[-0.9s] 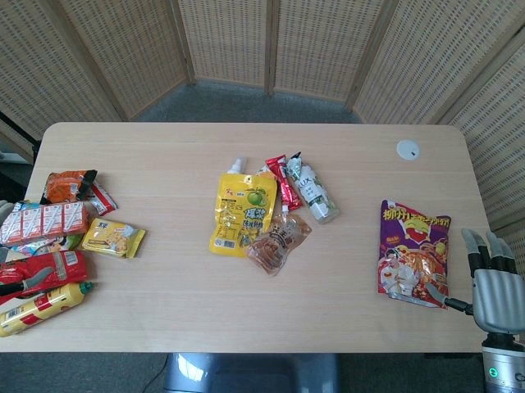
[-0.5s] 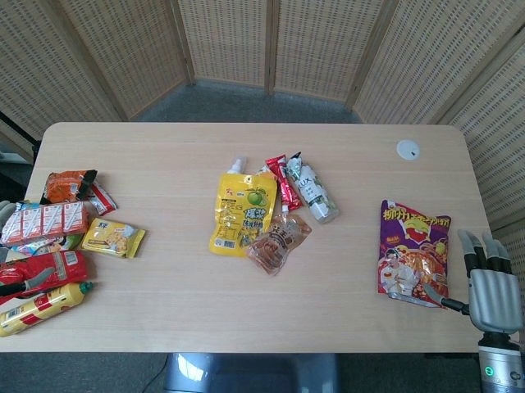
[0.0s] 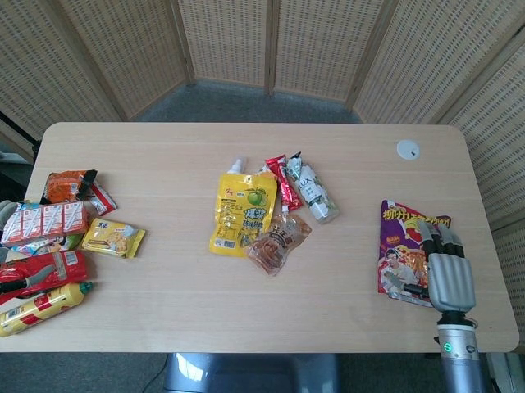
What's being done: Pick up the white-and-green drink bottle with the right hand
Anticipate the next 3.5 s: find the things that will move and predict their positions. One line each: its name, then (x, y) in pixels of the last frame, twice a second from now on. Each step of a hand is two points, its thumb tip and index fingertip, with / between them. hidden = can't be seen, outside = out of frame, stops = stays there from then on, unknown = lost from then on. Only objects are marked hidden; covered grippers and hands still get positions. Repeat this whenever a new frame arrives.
white-and-green drink bottle: (313, 189) (313, 189) (313, 189) (313, 189) (313, 189) (314, 188) (309, 188) (309, 175)
left robot hand: (54, 266)/(16, 203) (52, 264)/(15, 203) (53, 262)/(16, 203) (52, 261)/(15, 202) (43, 259)/(2, 202) (39, 257)/(0, 202) (42, 257)/(0, 201) (44, 259)/(4, 201)
right robot hand: (384, 272)/(420, 221) (346, 241)/(375, 195) (323, 223)/(349, 183) (309, 217)/(337, 181) (302, 215)/(330, 182) (304, 212)/(331, 181) (314, 215)/(327, 195) (316, 207)/(331, 185)

